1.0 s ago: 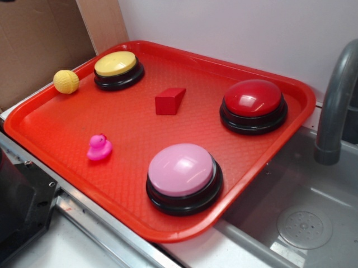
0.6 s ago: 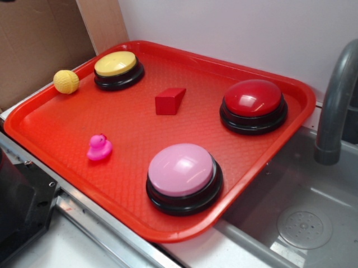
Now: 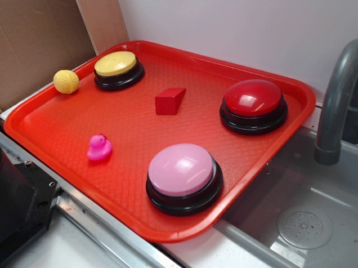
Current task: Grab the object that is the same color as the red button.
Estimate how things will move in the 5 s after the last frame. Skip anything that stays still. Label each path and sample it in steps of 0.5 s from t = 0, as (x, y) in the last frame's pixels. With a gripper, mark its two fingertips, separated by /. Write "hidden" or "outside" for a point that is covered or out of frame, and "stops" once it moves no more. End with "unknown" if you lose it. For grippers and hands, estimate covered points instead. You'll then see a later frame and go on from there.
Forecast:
red wedge block: (169, 100) (169, 100) (169, 100) (169, 100) (169, 100) (169, 100) (169, 100) (165, 95) (147, 68) (128, 42) (117, 26)
robot's right gripper: outside outside/(112, 6) (113, 22)/(144, 31) (126, 28)/(156, 38) (140, 49)/(170, 63) (150, 78)/(185, 90) (159, 100)/(196, 109) (157, 106)/(190, 114) (159, 109)/(183, 117) (138, 72)/(157, 82) (110, 14)/(131, 22)

